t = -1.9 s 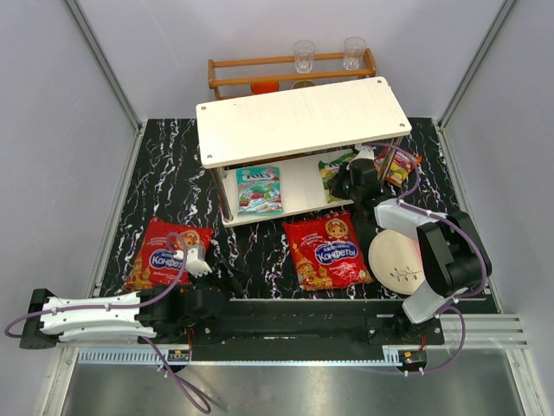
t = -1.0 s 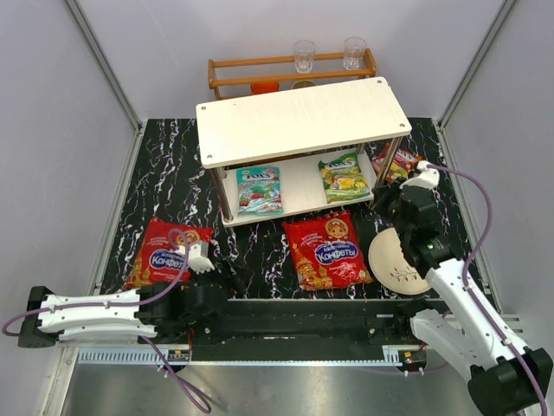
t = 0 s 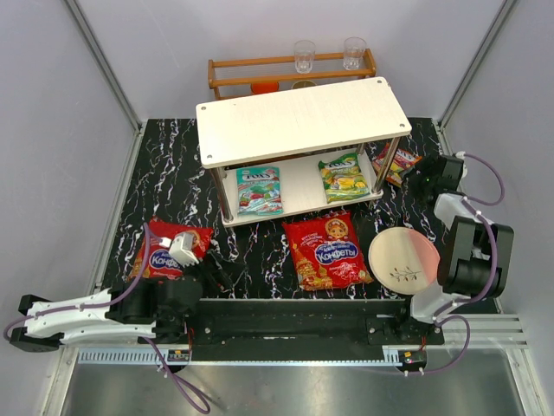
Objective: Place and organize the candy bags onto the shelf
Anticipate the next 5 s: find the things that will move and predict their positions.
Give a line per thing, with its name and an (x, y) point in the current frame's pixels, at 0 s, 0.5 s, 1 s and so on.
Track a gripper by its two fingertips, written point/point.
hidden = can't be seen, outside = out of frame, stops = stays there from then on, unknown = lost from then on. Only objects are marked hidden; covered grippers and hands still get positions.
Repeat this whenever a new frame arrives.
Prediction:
small orange-red Fox's fruits candy bag: (397, 165) (397, 165) (397, 165) (416, 170) (408, 215) (354, 237) (319, 240) (314, 242) stops
robot's left gripper: (224, 269)/(243, 265) (217, 269)/(237, 264) (205, 266)/(225, 260) (198, 265)/(217, 258) (193, 258)/(214, 252) (208, 259)/(231, 256) (210, 260)/(233, 257) (213, 261)/(235, 258) stops
robot's right gripper: (400, 174)/(412, 191) (401, 171)/(410, 187) (401, 174)/(401, 174) (421, 167)/(421, 167) (416, 212)/(416, 212) (363, 236)/(363, 236) (323, 243)/(323, 243) (331, 233)/(350, 236) (323, 252)/(341, 261) (319, 255)/(336, 268) (324, 253)/(338, 267)

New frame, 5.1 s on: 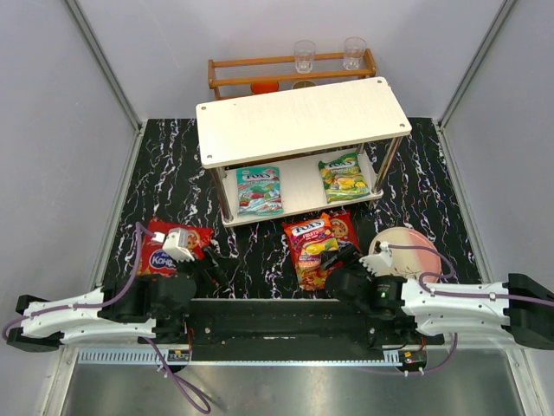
small orange-red Fox's fruits candy bag: (313, 243) (311, 242) (309, 240) (310, 221) (308, 199) (308, 185) (303, 182) stops
robot's right gripper: (323, 253)/(337, 267) (325, 244)/(333, 252) (322, 242)/(322, 242) (320, 219)/(320, 219) (316, 198)/(316, 198) (314, 185)/(314, 185) (311, 181)/(311, 181) (310, 184)/(310, 184) (308, 182)/(315, 187) (315, 177)/(329, 185) (309, 184)/(309, 184)

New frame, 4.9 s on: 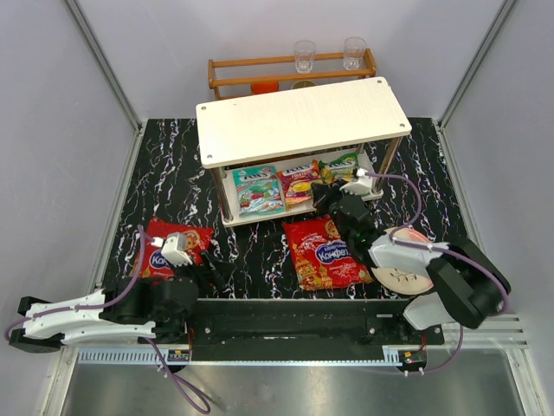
large red candy bag: (326, 251) (326, 251) (326, 251) (326, 251) (326, 251) (326, 251) (326, 251) (326, 251) (326, 251) (333, 252) (359, 233)
robot's left gripper: (212, 267)/(233, 264) (212, 267)/(232, 264) (211, 267)/(231, 264) (211, 267)/(230, 263) (210, 267)/(230, 264) (227, 273)/(250, 270) (267, 275)/(292, 274) (283, 276)/(306, 275) (295, 279)/(315, 276) (310, 274)/(310, 274) (333, 256)/(333, 256)
robot's right gripper: (314, 184)/(314, 184) (292, 176)/(292, 176) (292, 161)/(292, 161) (294, 171)/(294, 171) (296, 167)/(296, 167) (329, 201)/(335, 207) (353, 240)/(370, 253) (345, 254)/(363, 265) (349, 259)/(352, 260) (355, 253)/(355, 253) (384, 224)/(384, 224)

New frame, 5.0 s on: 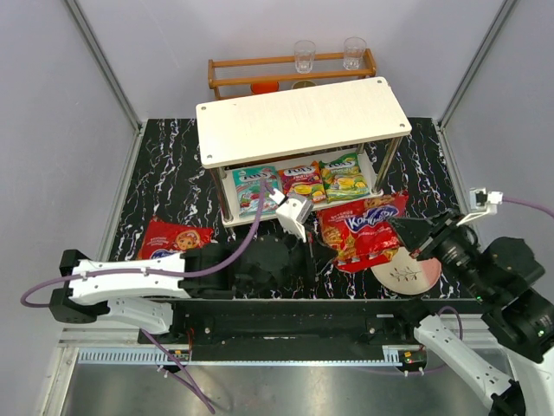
large red candy bag: (362, 231) (347, 182) (344, 134) (350, 113) (361, 108) (355, 104) (349, 107) (354, 107) stops
robot's left gripper: (335, 250)/(335, 250) (326, 185)/(326, 185) (317, 121)/(317, 121) (332, 116)/(332, 116) (344, 122)/(344, 122) (334, 123)/(334, 123) (313, 128)/(322, 130) (295, 130)/(313, 133) (214, 148)/(237, 151) (164, 233)/(191, 216) (154, 242)/(180, 222)
robot's right gripper: (389, 218)/(389, 218) (389, 160)/(389, 160) (381, 110)/(381, 110) (393, 99)/(393, 99) (401, 104)/(401, 104) (394, 106)/(394, 106) (393, 107)/(399, 110) (409, 97)/(420, 102) (414, 95)/(428, 99) (413, 107)/(429, 112) (322, 163)/(338, 157)

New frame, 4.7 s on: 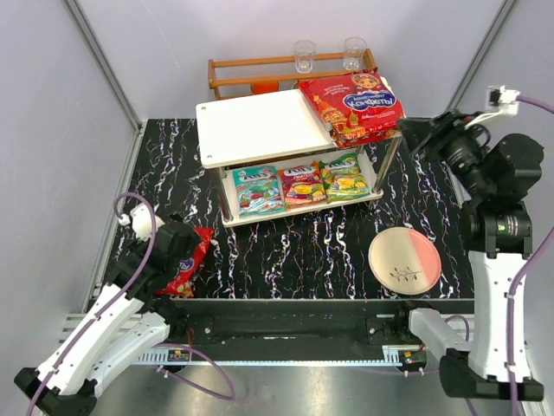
large red candy bag: (169, 257) (169, 257) (169, 257) (175, 259) (220, 265) (265, 271) (295, 269) stops
robot's left gripper: (161, 250)/(188, 231) (150, 238)/(177, 217) (134, 203)/(164, 184) (131, 195)/(164, 179) (137, 198)/(170, 184) (153, 210)/(181, 200) (199, 252)/(219, 245) (238, 264)/(262, 266) (245, 288)/(269, 289) (250, 288)/(269, 288) (266, 290)/(268, 290)
robot's right gripper: (398, 120)/(414, 121) (254, 219)/(272, 207) (212, 271)/(230, 266) (171, 265)/(178, 265) (218, 267)/(218, 267) (290, 278)/(290, 278) (318, 274)/(324, 276) (314, 272)/(332, 278) (314, 284)/(332, 289) (314, 291)/(327, 294) (324, 289)/(324, 289)

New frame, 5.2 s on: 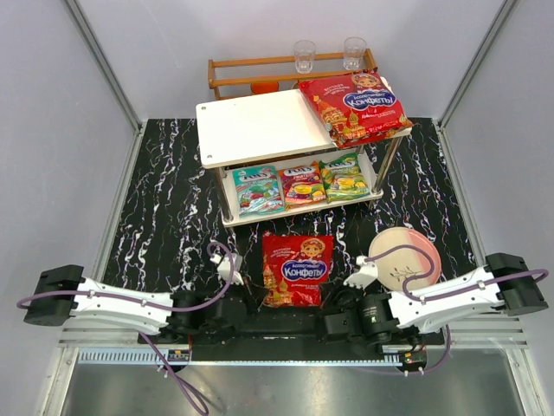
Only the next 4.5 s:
large red candy bag: (296, 270) (290, 256) (299, 199) (290, 152) (269, 122) (264, 117) stops
robot's left gripper: (268, 288)/(268, 288) (273, 246)/(273, 246) (262, 187)/(262, 187) (250, 138)/(250, 138) (231, 105)/(231, 105) (237, 137)/(237, 137) (233, 140)/(233, 140) (210, 135)/(237, 137) (166, 117)/(202, 117) (151, 175)/(185, 171)
robot's right gripper: (321, 286)/(321, 286) (308, 261)/(308, 261) (326, 195)/(326, 195) (328, 127)/(328, 127) (301, 94)/(301, 94) (303, 119)/(303, 119) (304, 121)/(304, 121) (301, 121)/(309, 120) (306, 100)/(336, 91) (365, 165)/(396, 160)

